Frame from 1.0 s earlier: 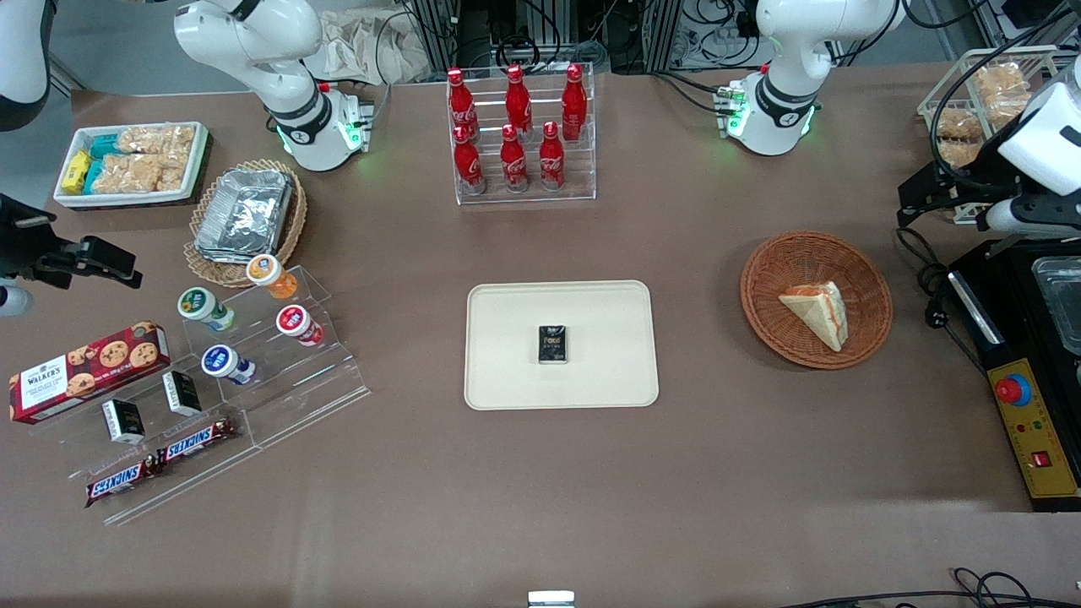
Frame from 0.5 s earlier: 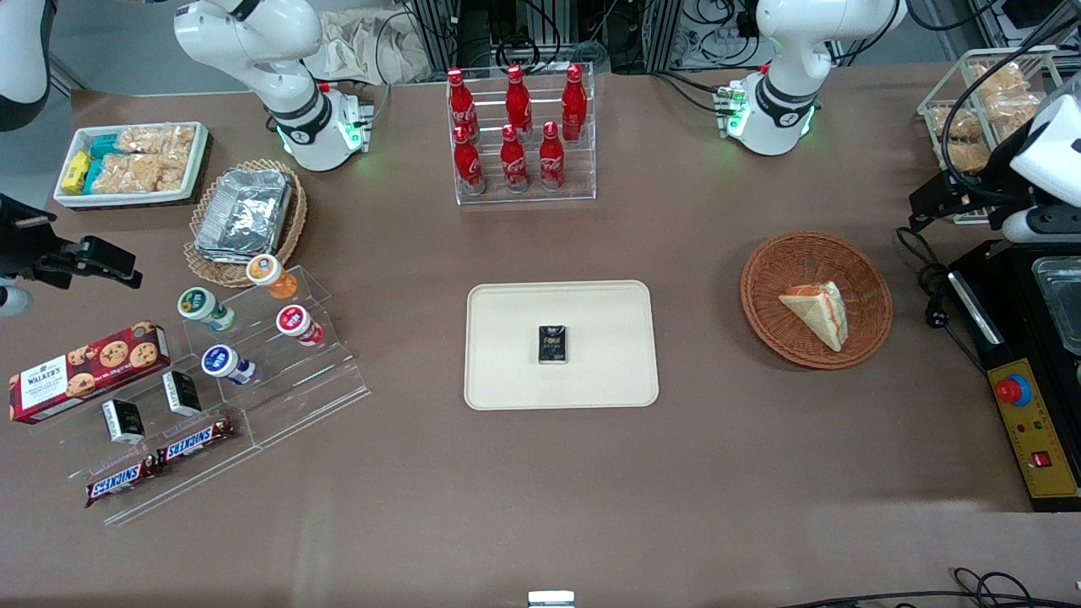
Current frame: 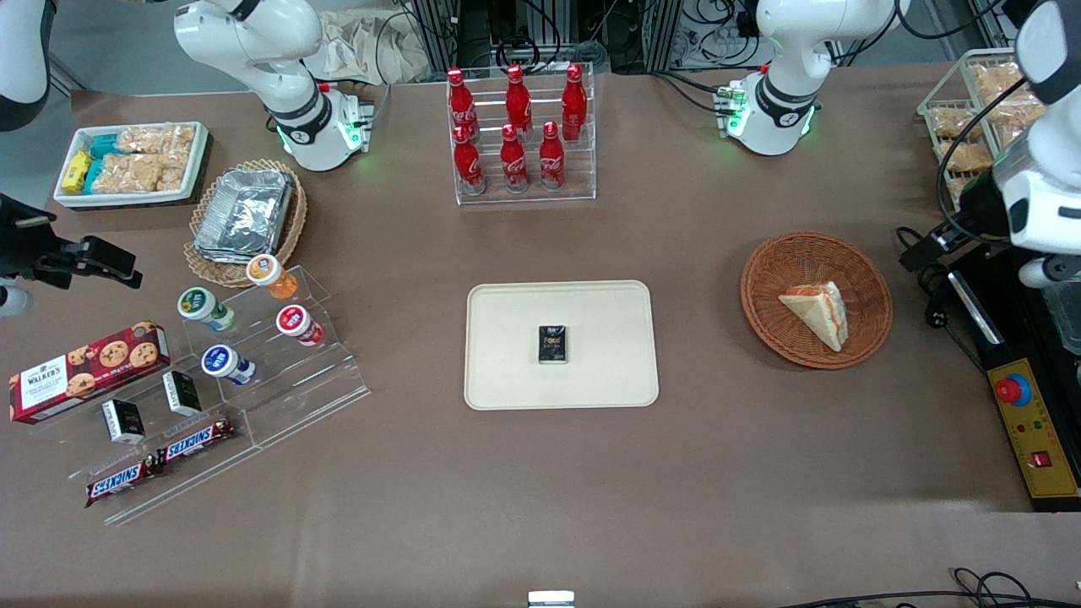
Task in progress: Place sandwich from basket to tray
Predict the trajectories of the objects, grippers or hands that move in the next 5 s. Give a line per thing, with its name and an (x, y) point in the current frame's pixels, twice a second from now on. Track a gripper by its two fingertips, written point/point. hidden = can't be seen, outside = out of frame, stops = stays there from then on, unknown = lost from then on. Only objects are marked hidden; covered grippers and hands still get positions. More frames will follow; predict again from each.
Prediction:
wrapped triangular sandwich: (819, 312) (819, 312) (819, 312) (819, 312) (819, 312) (819, 312) (830, 307) (875, 286) (865, 273) (778, 273) (689, 315)
gripper: (908, 268)/(955, 234) (867, 298)/(896, 258) (842, 304)/(869, 265) (829, 308)/(853, 272) (816, 312)/(839, 277) (812, 307)/(828, 282) (818, 302)/(825, 292) (865, 276)/(873, 269) (873, 249)/(885, 243) (779, 239)/(792, 236) (683, 285)/(695, 283)

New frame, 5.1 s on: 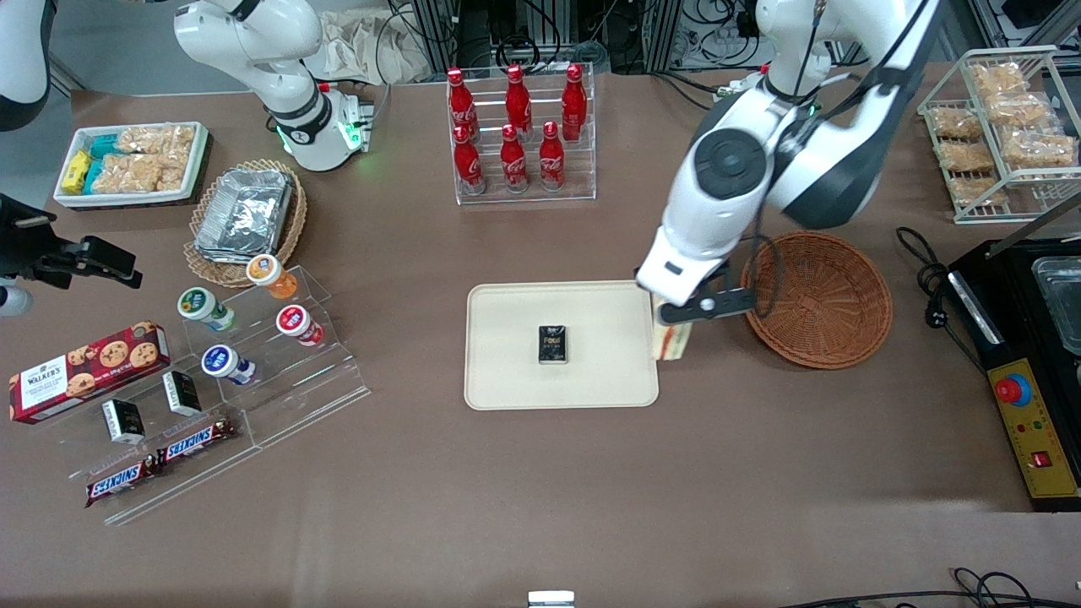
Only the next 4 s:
wrapped triangular sandwich: (671, 326) (632, 355) (628, 364) stops
gripper: (663, 295)/(675, 292) (627, 328)/(637, 326) (626, 342)/(636, 340) (623, 344)/(638, 340) (611, 351)/(656, 340) (678, 335)/(729, 312) (801, 299)/(856, 270) (918, 218)/(985, 205) (911, 203)/(979, 194)

